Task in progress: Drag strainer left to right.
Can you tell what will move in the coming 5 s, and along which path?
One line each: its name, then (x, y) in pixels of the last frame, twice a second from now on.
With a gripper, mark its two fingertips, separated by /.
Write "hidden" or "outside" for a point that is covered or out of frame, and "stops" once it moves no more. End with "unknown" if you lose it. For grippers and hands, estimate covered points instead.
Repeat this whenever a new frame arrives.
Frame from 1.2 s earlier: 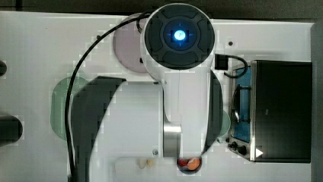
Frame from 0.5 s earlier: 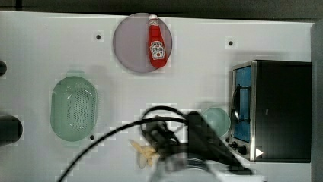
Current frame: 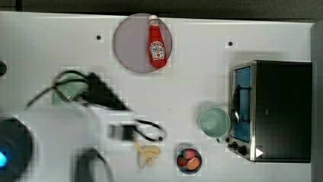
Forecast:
green oval strainer: (74, 109) (74, 109) (74, 109) (74, 109) (77, 109) (83, 109) (98, 108) (124, 105) (150, 103) (169, 105) (174, 106)
gripper: (126, 129)/(103, 103) (69, 132)/(55, 109) (72, 131)/(68, 108) (80, 127)/(79, 106) (95, 122)/(96, 102) (96, 120)/(96, 99) (114, 119)/(115, 98) (137, 116)/(139, 96) (164, 113)/(166, 93) (181, 115)/(182, 96) (187, 117)/(183, 97)

